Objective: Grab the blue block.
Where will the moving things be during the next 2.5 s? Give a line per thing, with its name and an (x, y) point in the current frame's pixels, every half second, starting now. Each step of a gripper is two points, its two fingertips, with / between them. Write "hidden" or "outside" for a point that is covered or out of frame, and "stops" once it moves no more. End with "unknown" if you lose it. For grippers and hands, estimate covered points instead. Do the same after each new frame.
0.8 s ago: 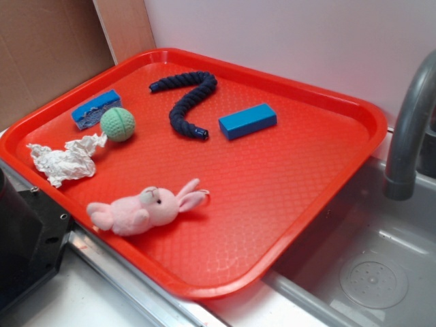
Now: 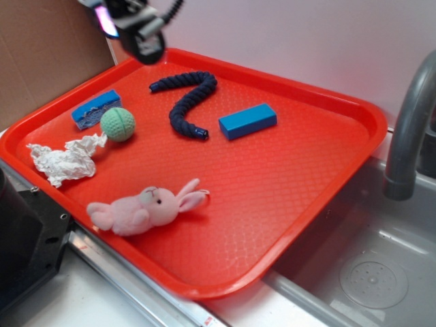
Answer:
blue rectangular block: (248, 121) (248, 121) (248, 121) (253, 121) (218, 79) (104, 17)
robot's right gripper: (117, 33)/(147, 51) (180, 68)/(207, 85) (217, 97)/(243, 119) (239, 130)/(258, 151) (220, 111)/(242, 128) (75, 21)/(105, 32)

